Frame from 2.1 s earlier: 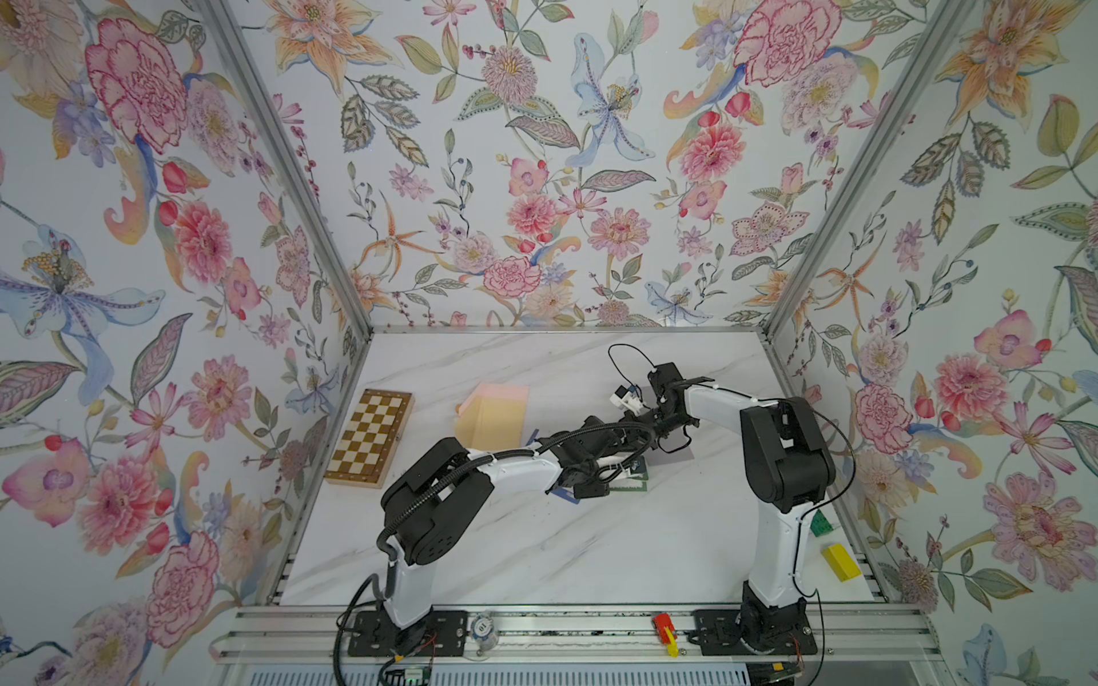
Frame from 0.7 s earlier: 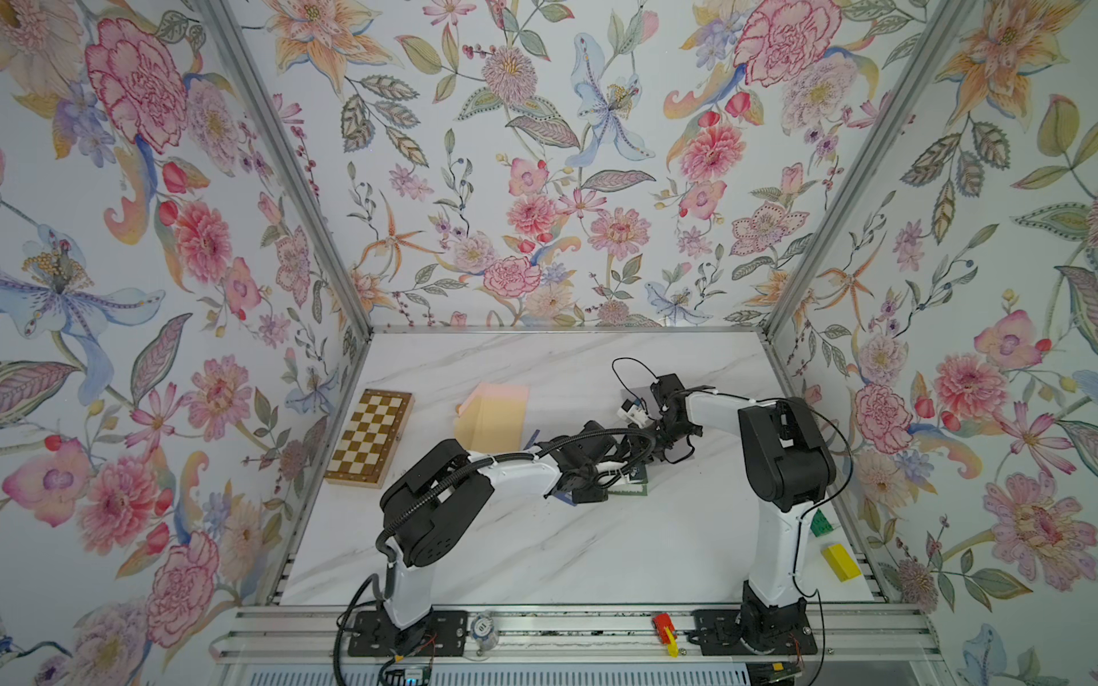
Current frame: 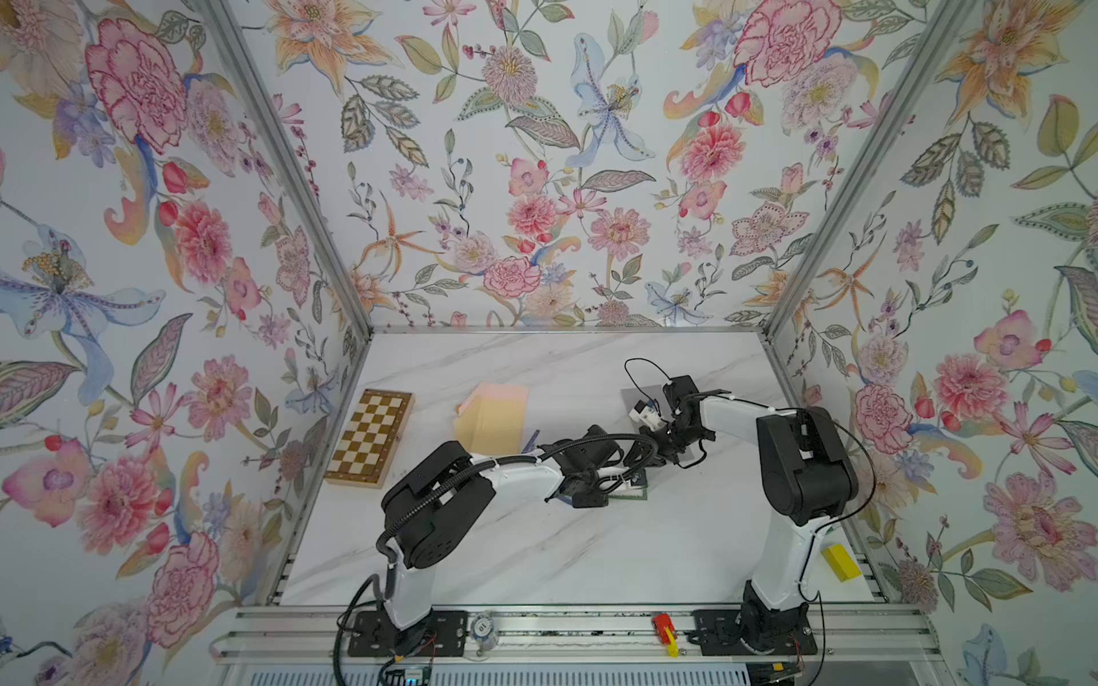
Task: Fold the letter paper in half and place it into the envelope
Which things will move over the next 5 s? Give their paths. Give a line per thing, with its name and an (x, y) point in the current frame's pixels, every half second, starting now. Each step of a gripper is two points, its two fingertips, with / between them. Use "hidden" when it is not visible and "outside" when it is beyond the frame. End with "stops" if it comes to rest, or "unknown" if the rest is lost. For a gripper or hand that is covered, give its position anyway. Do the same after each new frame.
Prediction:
robot's left gripper: (603, 487)/(603, 487) (603, 487)/(603, 487) (603, 487)/(603, 487) (604, 487)/(604, 487) (605, 487)/(605, 488) (602, 483)/(603, 497) (603, 455)/(606, 470) (598, 457)/(602, 470) (592, 465)/(597, 478) (589, 459)/(594, 473) (600, 448)/(605, 462)
robot's right gripper: (624, 464)/(627, 465) (637, 471)/(640, 472) (651, 473)/(657, 476) (637, 479)/(644, 484) (637, 477)/(642, 482) (638, 482)/(638, 482) stops

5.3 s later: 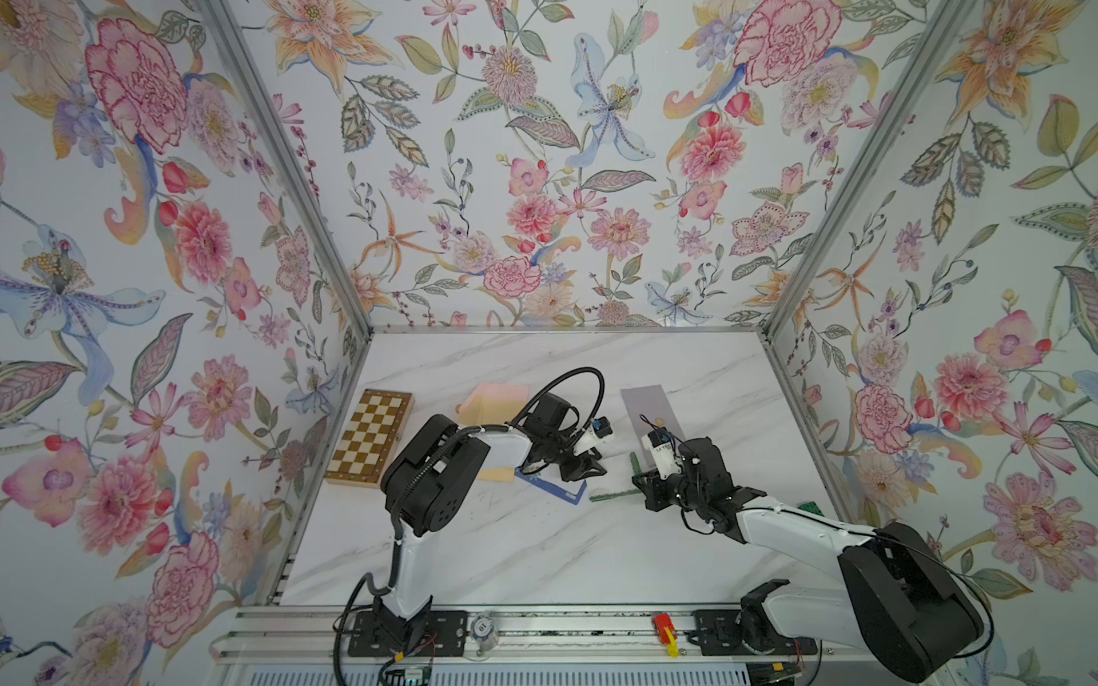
green-bordered letter paper: (611, 475) (612, 475) (612, 474) (612, 471) (611, 474) (610, 477) (608, 477) (609, 470) (606, 444) (610, 419) (606, 413)
robot's left gripper: (600, 457)/(604, 472) (602, 464)/(604, 475) (602, 471)/(602, 471) (599, 470)/(599, 471) (596, 476)/(596, 476) (595, 477)/(595, 478) (593, 478)/(593, 479) (591, 476)/(591, 477) (586, 444)/(586, 445) (593, 422)/(593, 423) (591, 419)/(591, 419)
robot's right gripper: (633, 479)/(634, 479) (635, 476)/(635, 476) (636, 474)/(636, 474) (636, 442)/(644, 437) (624, 437)/(628, 425) (617, 464)/(618, 454) (616, 468)/(618, 462) (615, 471)/(617, 461) (632, 439)/(636, 423) (626, 429)/(629, 411) (616, 427)/(617, 407)

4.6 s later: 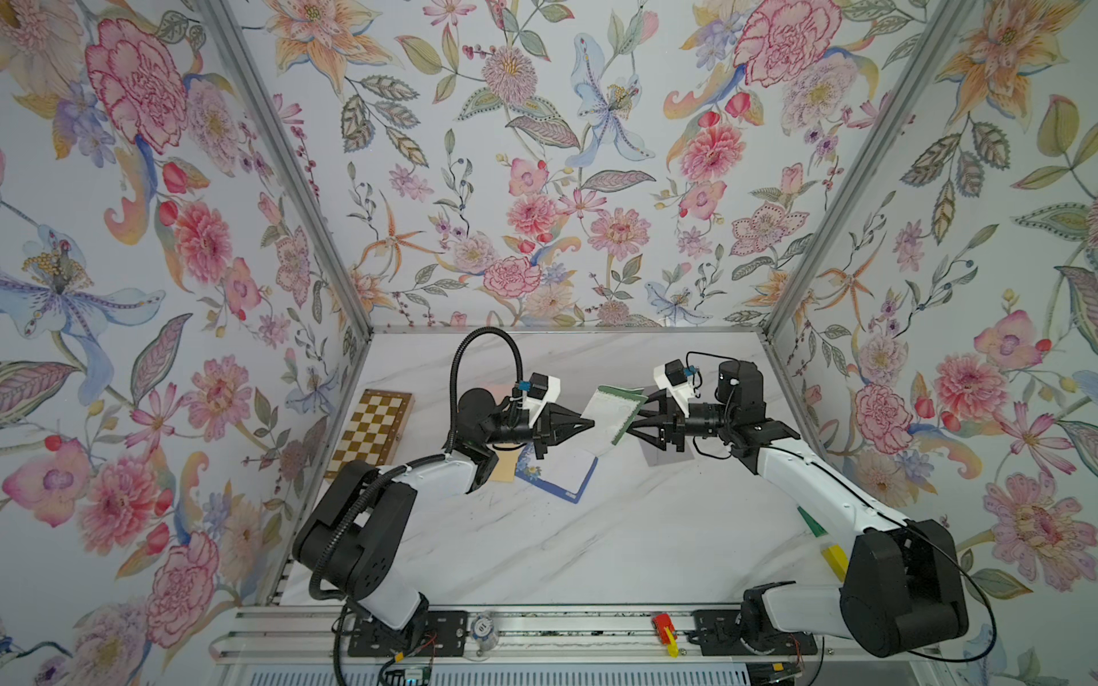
robot's left gripper: (593, 421)/(593, 422) (589, 419)/(589, 419) (585, 417)/(585, 418) (584, 416)/(584, 417) (584, 418)/(584, 418) (575, 403)/(579, 418) (476, 397)/(493, 400) (455, 436)/(473, 434) (443, 445)/(461, 442) (454, 448)/(469, 445) (455, 448)/(469, 445)
robot's right gripper: (624, 426)/(626, 408) (618, 428)/(619, 408) (622, 435)/(622, 410) (610, 433)/(609, 408) (607, 416)/(607, 410) (609, 411)/(609, 411) (616, 407)/(616, 407) (606, 420)/(606, 420) stops

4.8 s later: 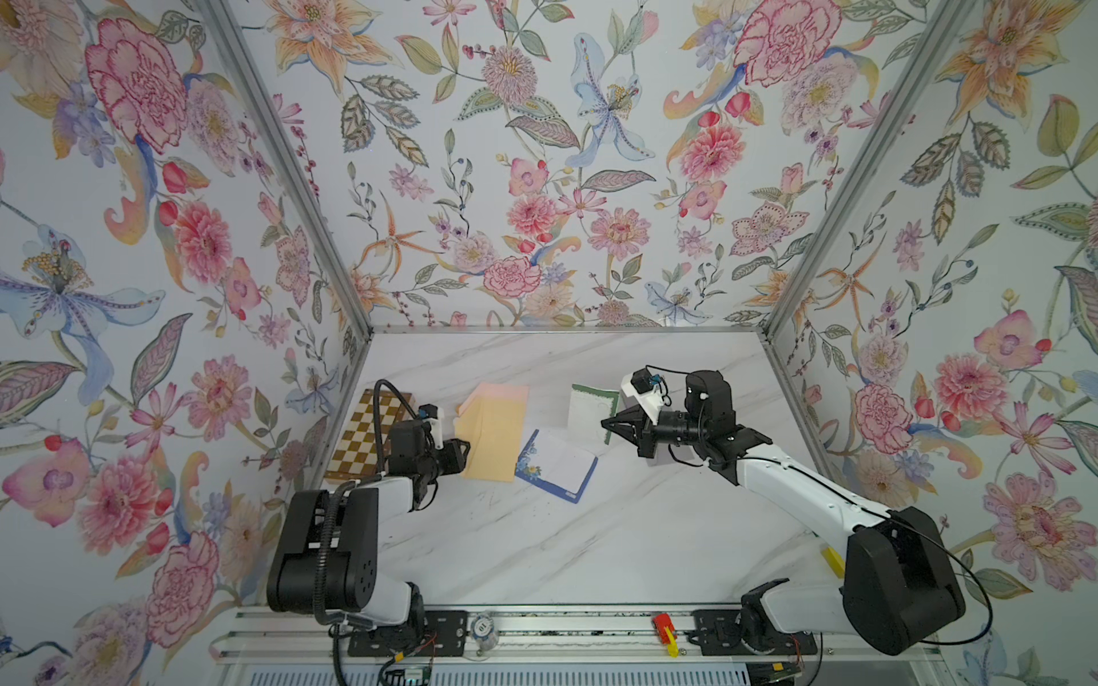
green-bordered letter paper: (592, 413) (592, 413) (592, 413) (592, 413) (592, 413) (596, 396) (602, 369) hidden hidden hidden hidden
yellow envelope: (491, 437) (491, 437) (491, 437) (490, 436) (486, 429) (502, 409) (544, 396) (588, 441) (599, 448) (600, 453) (602, 457)
robot's left gripper: (455, 448)/(468, 445) (456, 447)/(468, 445) (459, 449)/(467, 447) (462, 448)/(465, 447) (462, 443)/(463, 443) (456, 409)/(457, 409) (532, 387)/(533, 387) (570, 418)/(570, 419) (579, 425)/(579, 425) stops
robot's right gripper: (602, 423)/(603, 422) (602, 423)/(602, 423) (602, 423)/(603, 422) (602, 423)/(603, 423) (602, 424)/(603, 423) (609, 396)/(609, 396) (629, 381)/(629, 381) (649, 398)/(649, 397) (646, 408)/(646, 408) (633, 411)/(633, 411) (621, 417)/(621, 417)

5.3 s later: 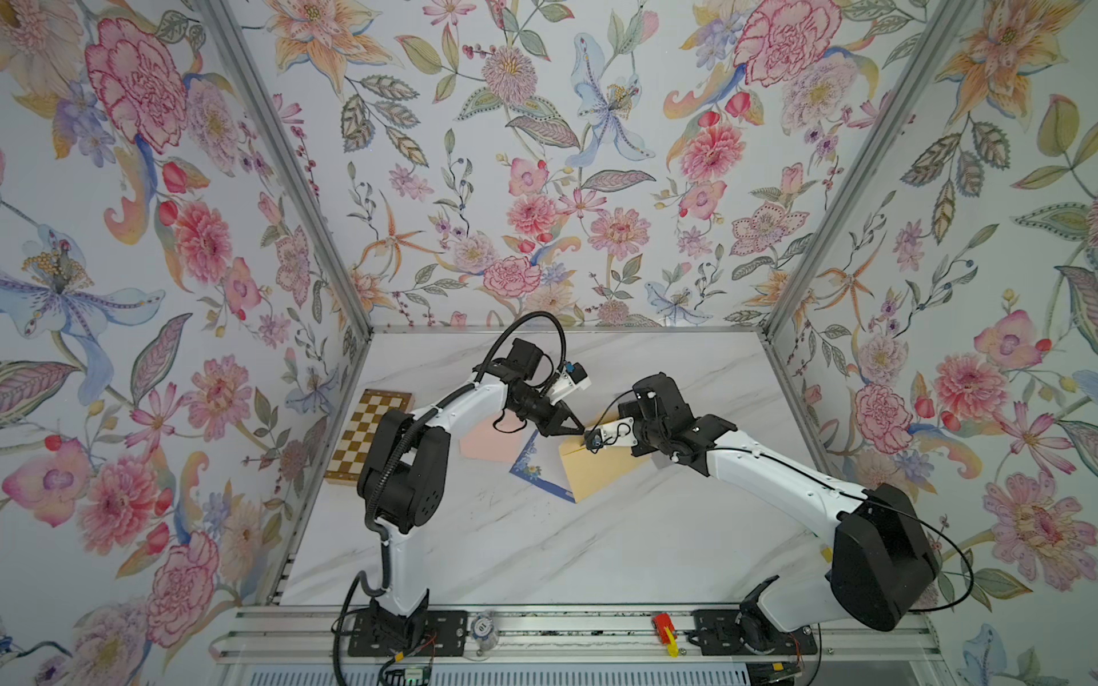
robot's left gripper: (584, 432)/(584, 432) (585, 427)/(585, 428) (594, 432)/(594, 433) (596, 436)/(596, 436) (594, 437)/(595, 437) (595, 438)/(595, 439) (594, 441)/(595, 442) (588, 446)/(588, 446) (572, 440)/(573, 440) (566, 443)/(572, 446) (543, 428)/(547, 429)
robot's right gripper: (620, 419)/(620, 418) (626, 425)/(626, 425) (618, 436)/(618, 436) (617, 439)/(617, 438) (624, 440)/(624, 440) (618, 451)/(617, 440) (619, 455)/(620, 430) (615, 463)/(629, 436) (611, 462)/(622, 455) stops

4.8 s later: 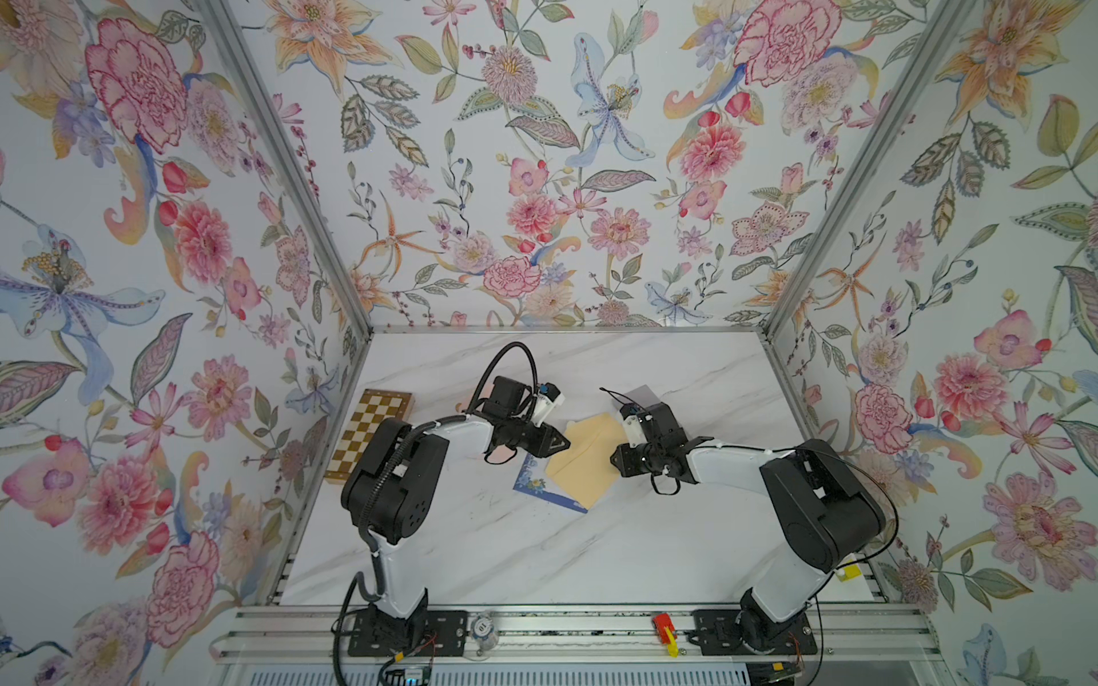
robot's left gripper: (561, 440)/(568, 444) (543, 417)/(544, 417) (562, 426)/(563, 426) (583, 441)/(584, 441) (584, 451)/(585, 451) stops
robot's right gripper: (612, 460)/(618, 459) (613, 458)/(618, 457) (613, 458)/(618, 457) (612, 456)/(617, 456) (610, 455)/(614, 455) (604, 448)/(606, 449) (595, 454)/(596, 454) (603, 457)/(604, 458) (591, 438)/(593, 438) (595, 451)/(597, 452) (608, 457)/(613, 459)

